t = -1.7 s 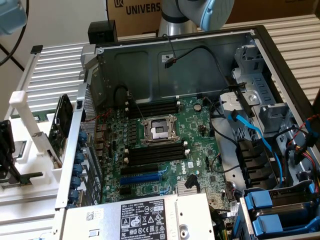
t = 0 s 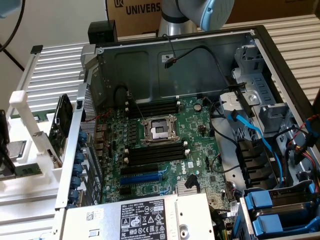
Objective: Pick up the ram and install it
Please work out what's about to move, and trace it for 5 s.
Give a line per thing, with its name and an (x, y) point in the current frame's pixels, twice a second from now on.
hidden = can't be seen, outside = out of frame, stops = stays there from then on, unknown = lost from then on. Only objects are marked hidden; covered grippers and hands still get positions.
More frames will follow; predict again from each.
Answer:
green RAM stick: (13, 173) (11, 169) (9, 165) (8, 162) (4, 154) (1, 143) (0, 130) (0, 118) (0, 106) (0, 95) (0, 89)

